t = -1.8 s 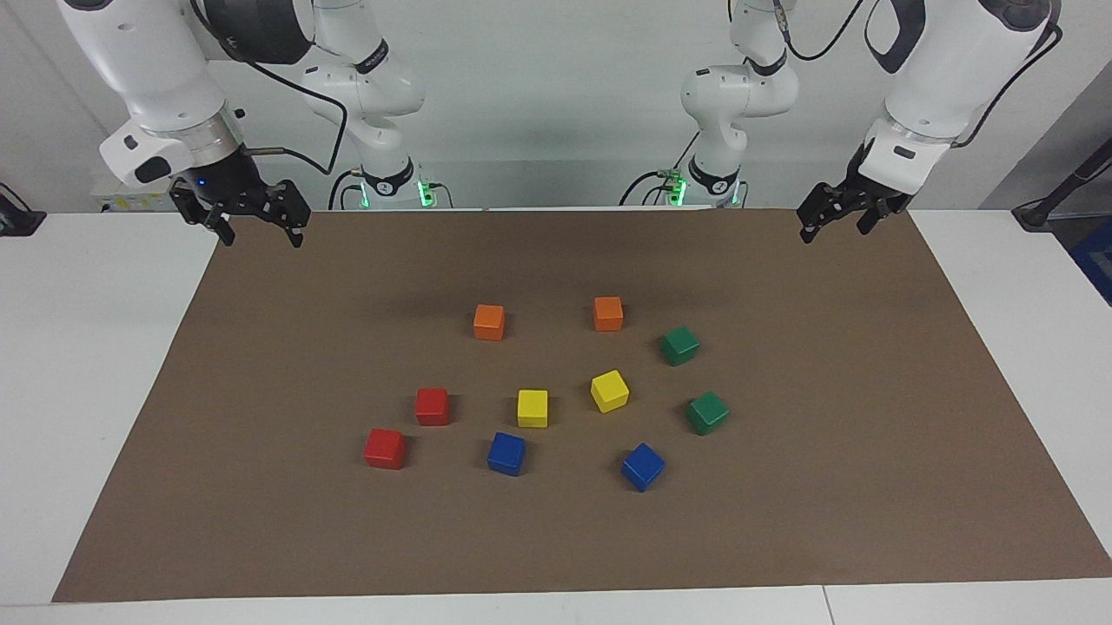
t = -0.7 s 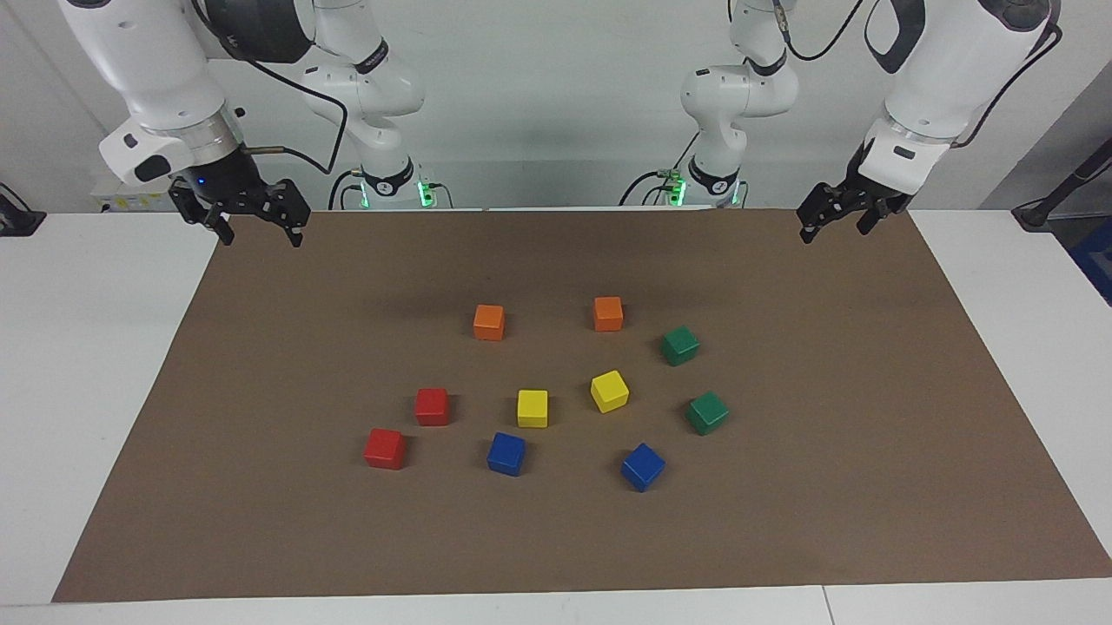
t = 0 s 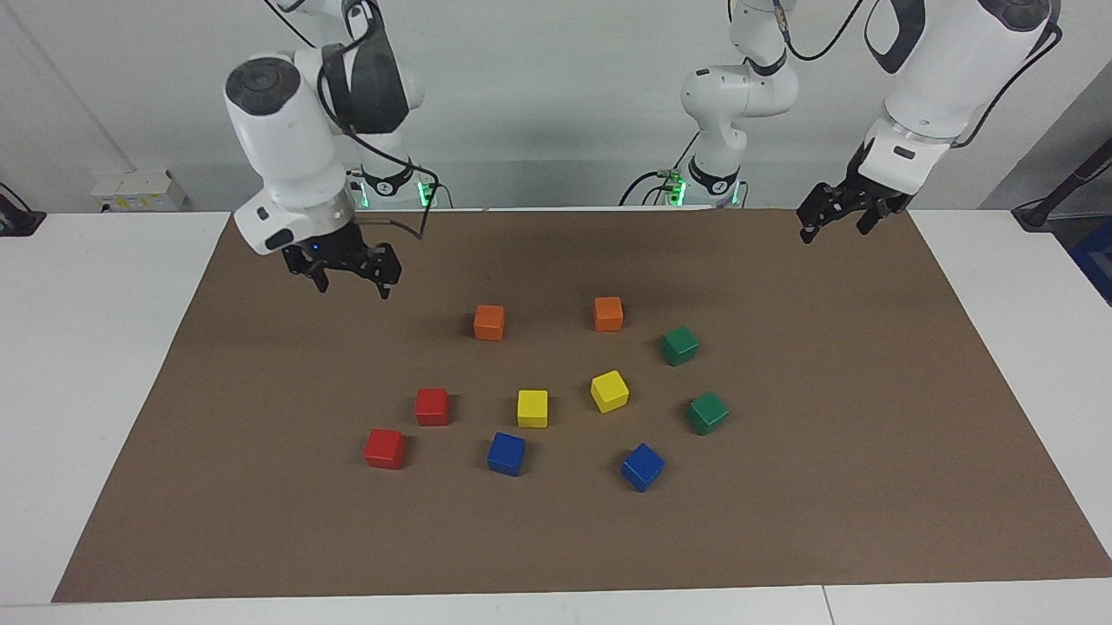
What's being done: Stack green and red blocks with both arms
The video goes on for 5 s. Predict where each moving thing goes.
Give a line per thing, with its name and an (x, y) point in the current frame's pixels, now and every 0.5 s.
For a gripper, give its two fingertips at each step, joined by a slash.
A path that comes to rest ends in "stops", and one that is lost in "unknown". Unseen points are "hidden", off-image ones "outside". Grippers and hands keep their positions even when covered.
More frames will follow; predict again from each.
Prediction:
red block: (433, 406) (433, 406) (433, 406) (433, 406) (433, 406) (433, 406) (431, 406) (407, 397) (332, 367) (265, 359) (267, 380)
robot's left gripper: (809, 237)/(862, 228) (809, 237)/(862, 228) (809, 237)/(862, 228) (809, 237)/(862, 228) (809, 237)/(862, 228) (809, 237)/(862, 228) (809, 237)/(862, 228) (809, 237)/(862, 228) (809, 237)/(862, 228) (807, 237)/(859, 228) (772, 257)/(823, 248)
robot's right gripper: (323, 285)/(380, 292) (365, 348)/(416, 358) (388, 374)/(438, 381) (400, 387)/(450, 393) (402, 397)/(451, 402) (404, 408)/(453, 413) (412, 413)/(447, 417) (410, 410)/(438, 413) (317, 370)/(350, 371) (237, 372)/(270, 371) (264, 400)/(294, 400)

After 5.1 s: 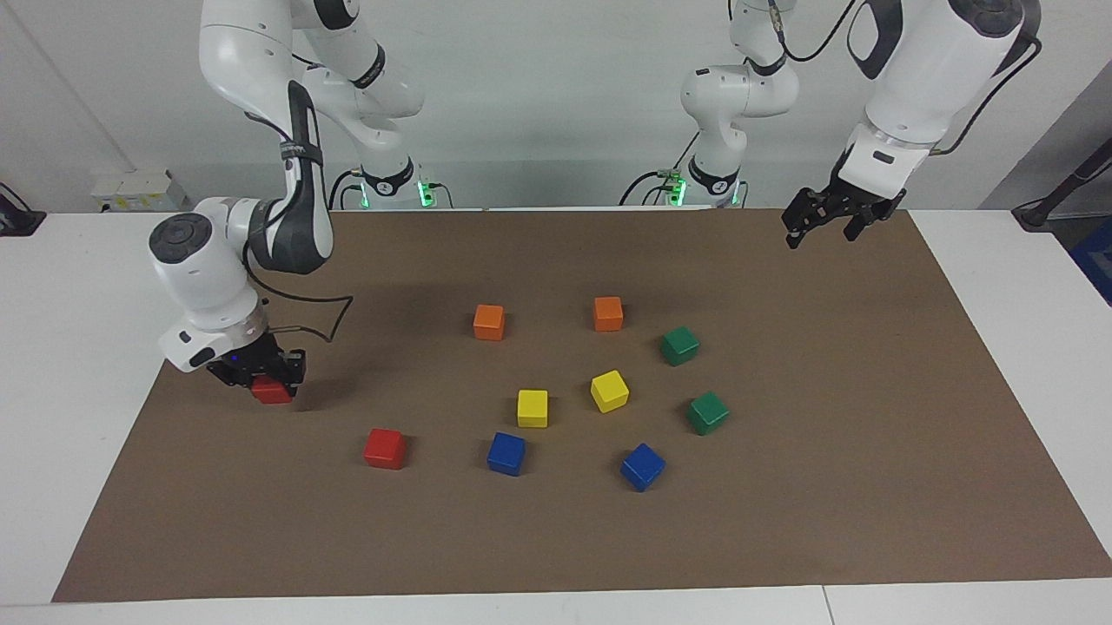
red block: (271, 385) (284, 404) (288, 413) stops
red block: (386, 448) (386, 448) (386, 448) (386, 448) (386, 448) (386, 448) (386, 448) (388, 450) (376, 441) (317, 412) (275, 396)
green block: (679, 345) (679, 345) (679, 345) (679, 345) (700, 349) (776, 364) (824, 378) stops
robot's left gripper: (747, 268)/(797, 257) (666, 329)/(707, 313) (663, 342)/(702, 327) (660, 351)/(698, 336) (670, 355)/(693, 347) (797, 359)/(826, 357) (809, 386)/(835, 384) (801, 387)/(844, 384) (780, 400)/(826, 387) (707, 428)/(749, 408) (702, 432)/(741, 410)
robot's right gripper: (266, 405)/(296, 406) (274, 417)/(302, 421) (263, 414)/(310, 420) (267, 396)/(319, 408) (341, 414)/(391, 429) (355, 437)/(404, 451) (361, 447)/(410, 461) (372, 454)/(405, 463) (361, 445)/(390, 451) (271, 405)/(304, 406) (261, 405)/(292, 404)

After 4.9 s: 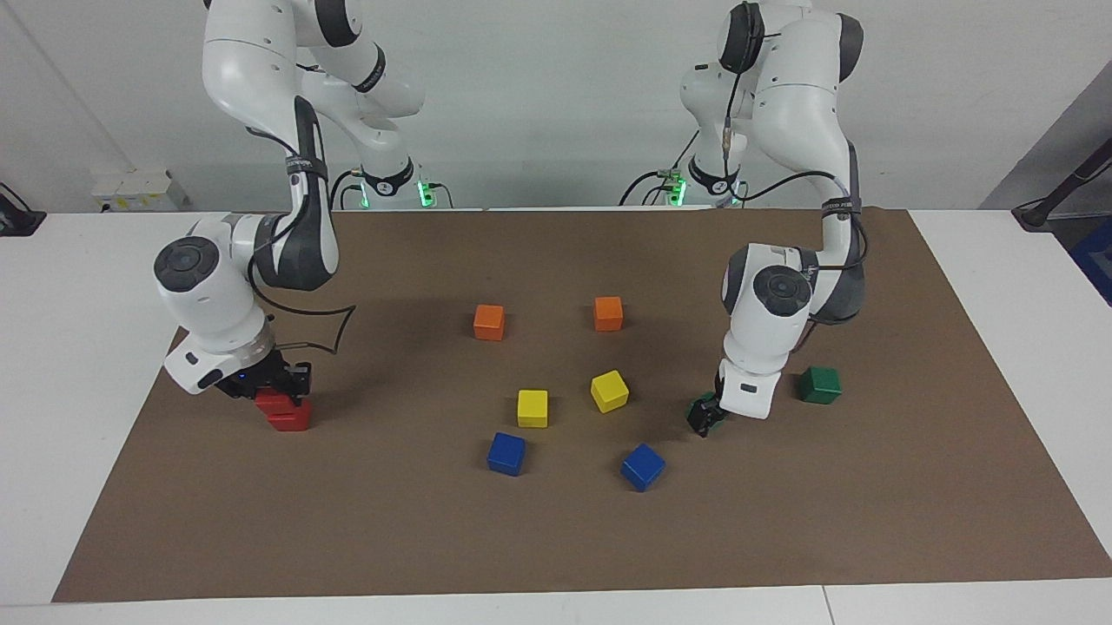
green block: (707, 413) (707, 413) (712, 411) (814, 376) (839, 367) (836, 371) stops
robot's left gripper: (705, 432)/(744, 411) (690, 429)/(728, 408) (696, 424)/(717, 412) (793, 375)/(822, 372) (822, 370)/(851, 372) (818, 374)/(846, 376) (816, 377)/(844, 379) (819, 379)/(847, 381) (818, 380)/(847, 383) (815, 361)/(864, 365) (844, 292)/(899, 294)
robot's right gripper: (263, 403)/(295, 402) (263, 408)/(295, 408) (265, 410)/(297, 410) (265, 410)/(297, 411) (252, 406)/(305, 407) (240, 391)/(296, 392) (232, 307)/(295, 306) (239, 239)/(302, 239) (241, 235)/(303, 235) (234, 234)/(296, 234) (231, 238)/(294, 238)

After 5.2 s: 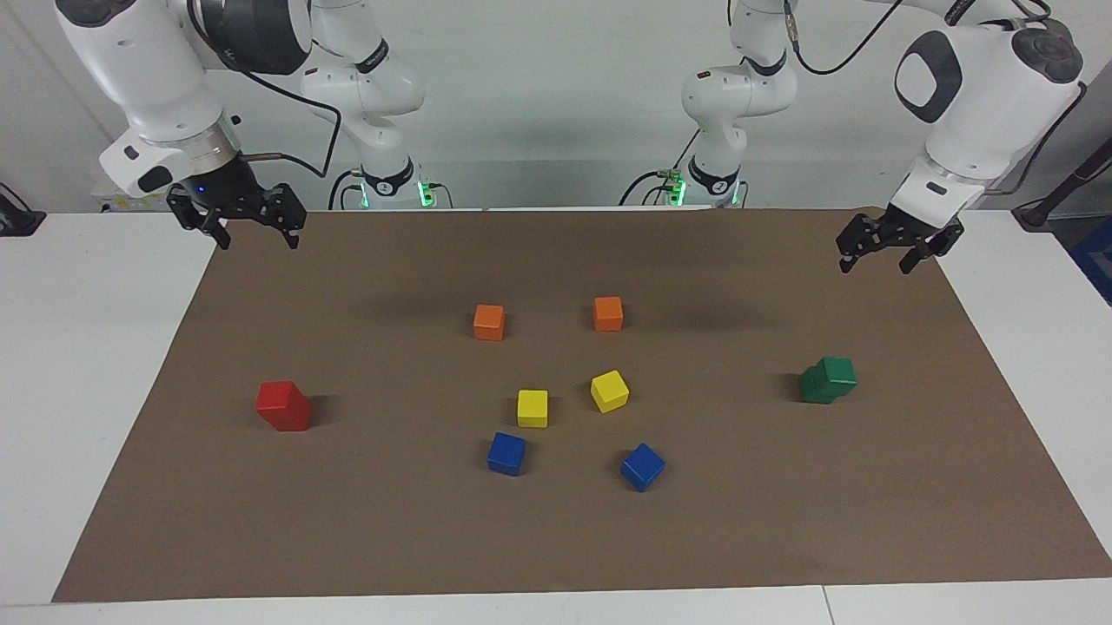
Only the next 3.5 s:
robot's left gripper: (848, 268)/(903, 268) (850, 262)/(904, 257) (836, 255)/(890, 251) (833, 253)/(887, 249) (824, 244)/(881, 241) stops

